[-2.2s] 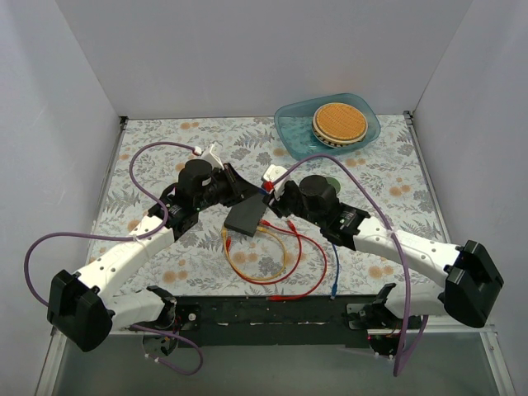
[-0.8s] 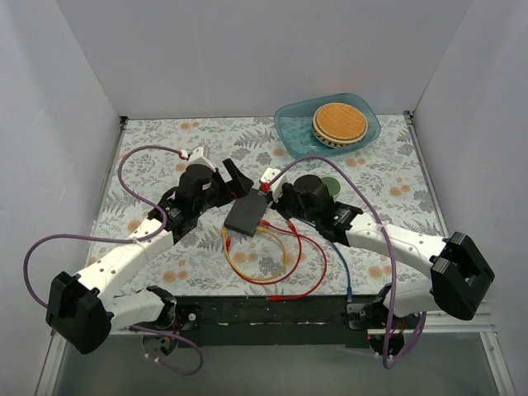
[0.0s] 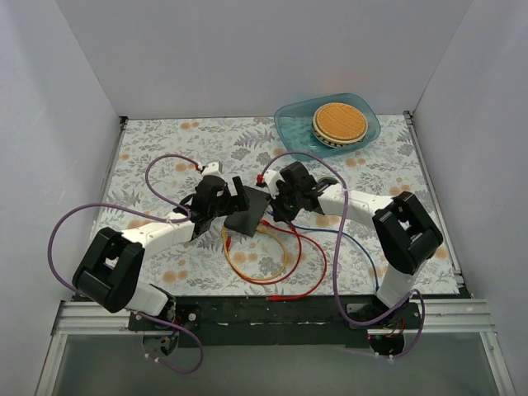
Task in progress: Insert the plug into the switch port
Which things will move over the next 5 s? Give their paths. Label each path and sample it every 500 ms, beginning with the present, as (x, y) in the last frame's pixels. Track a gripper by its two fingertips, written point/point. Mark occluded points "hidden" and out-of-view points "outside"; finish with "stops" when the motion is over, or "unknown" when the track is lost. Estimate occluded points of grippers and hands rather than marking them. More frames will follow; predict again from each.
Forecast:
robot's left gripper: (222, 204)/(247, 198) (224, 206)/(248, 201) (225, 208)/(249, 203) (227, 207)/(251, 203) (227, 207)/(251, 203) (228, 208)/(252, 203) (230, 209)/(253, 205) (231, 208)/(254, 205) (232, 209)/(255, 206) (234, 209)/(255, 208) (236, 210)/(254, 209)

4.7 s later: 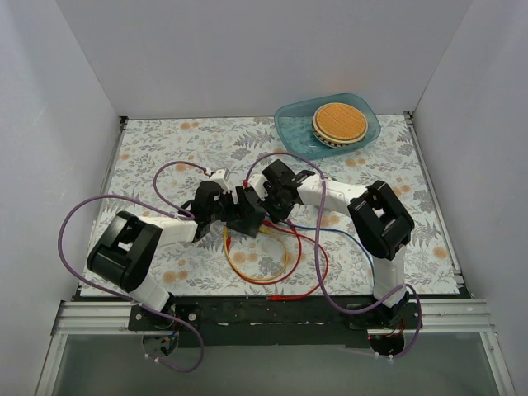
robot's right gripper: (274, 220)/(274, 220) (275, 220)/(275, 220) (275, 219)/(275, 219) (277, 220)/(277, 220) (271, 213)/(271, 213) (268, 217)/(271, 212) (273, 221)/(275, 218) (285, 223)/(287, 220) (290, 224)/(291, 222) stops

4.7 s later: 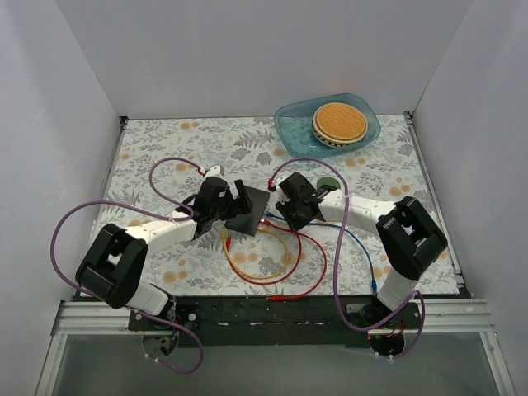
blue ethernet cable: (321, 254) (322, 253) (322, 252) (307, 217) (299, 224) (302, 265) stops
red ethernet cable: (264, 252) (266, 253) (268, 253) (297, 214) (308, 209) (301, 233) (300, 245) (301, 245) (301, 246) (301, 246) (301, 236)
robot's left gripper: (227, 210)/(252, 203) (227, 210)/(252, 204) (227, 211)/(252, 205) (227, 210)/(252, 204) (227, 211)/(252, 204) (231, 205)/(254, 201) (244, 200)/(256, 205) (257, 210)/(262, 217) (263, 216)/(266, 222) (266, 216)/(267, 217) (265, 196)/(266, 197)
robot's right gripper: (291, 227)/(296, 224) (289, 228)/(293, 225) (290, 226)/(290, 226) (312, 178)/(312, 178) (343, 156)/(343, 156) (277, 197)/(277, 197) (266, 224)/(266, 224) (268, 224)/(268, 224) (268, 224)/(268, 224) (268, 224)/(268, 224) (265, 217)/(270, 202)

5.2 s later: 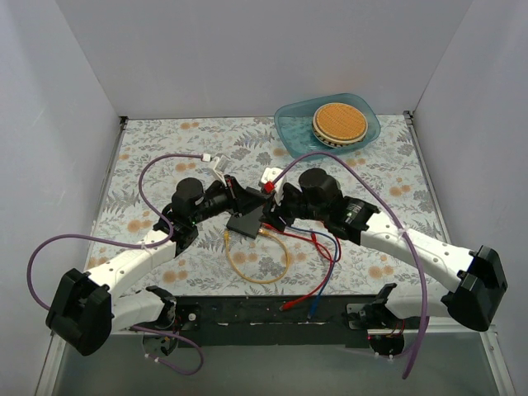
red ethernet cable: (300, 230) (298, 228) (298, 228) (300, 231) (303, 235) (305, 238) (305, 239) (307, 228) (308, 230) (311, 223) (312, 218)
robot's left gripper: (264, 197)/(265, 198) (263, 197)/(264, 197) (264, 195)/(265, 195) (247, 191)/(261, 199) (248, 206)/(257, 218) (259, 215)/(262, 227) (265, 219)/(266, 227) (271, 216)/(272, 218) (265, 182)/(266, 182) (255, 188)/(257, 187) (255, 187)/(257, 186)
robot's right gripper: (258, 218)/(265, 202) (264, 212)/(271, 200) (269, 203)/(269, 203) (270, 205)/(270, 205) (265, 226)/(265, 226) (266, 231)/(266, 231) (266, 231)/(266, 231) (268, 232)/(265, 223) (275, 200)/(287, 177) (263, 199)/(276, 182) (259, 199)/(269, 185)

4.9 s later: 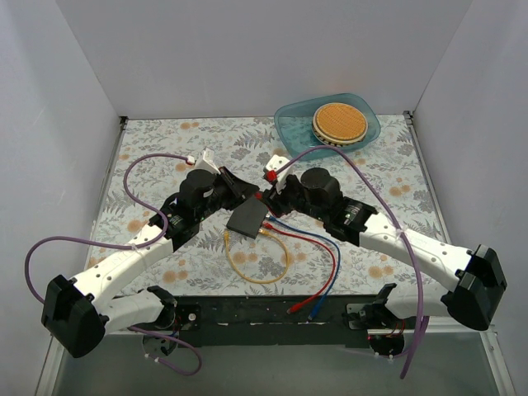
red ethernet cable: (312, 218) (312, 217) (313, 217) (325, 212) (335, 204) (312, 191) (310, 191) stops
robot's left gripper: (255, 187)/(257, 186) (255, 188)/(257, 186) (255, 187)/(257, 186) (220, 189)/(243, 176) (223, 203)/(246, 193) (229, 202)/(250, 194) (233, 202)/(252, 194) stops
robot's right gripper: (260, 198)/(270, 183) (258, 202)/(266, 189) (260, 198)/(260, 198) (277, 198)/(277, 198) (289, 213)/(289, 213) (288, 219)/(288, 219) (283, 211)/(283, 211) stops

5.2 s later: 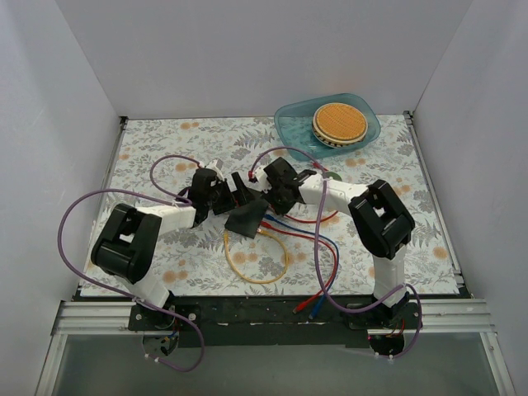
black network switch: (248, 213) (248, 213) (248, 213) (249, 214) (251, 215) (253, 218) (255, 219) (258, 220) (254, 217) (251, 210) (251, 208)
blue ethernet cable: (302, 267) (301, 267) (302, 268) (304, 269) (306, 270) (309, 271) (310, 272) (312, 273) (310, 270) (309, 263) (309, 262)
red ethernet cable: (299, 267) (298, 266) (298, 267) (301, 270) (303, 271) (304, 275) (305, 275) (306, 276) (306, 272) (305, 265) (303, 265)
robot's left gripper: (234, 205)/(255, 197) (234, 202)/(256, 196) (238, 201)/(257, 198) (242, 201)/(257, 199) (244, 202)/(257, 200) (248, 199)/(260, 199) (250, 199)/(261, 199) (255, 201)/(264, 201) (250, 199)/(262, 199) (242, 193)/(260, 189) (232, 181)/(254, 176)
robot's right gripper: (279, 211)/(279, 211) (277, 211)/(277, 211) (278, 211)/(278, 211) (280, 212)/(280, 212) (282, 212)/(282, 212) (284, 215)/(284, 215) (285, 216)/(285, 216) (287, 220)/(287, 220) (284, 214)/(284, 214) (278, 203)/(279, 203) (261, 193)/(278, 176)

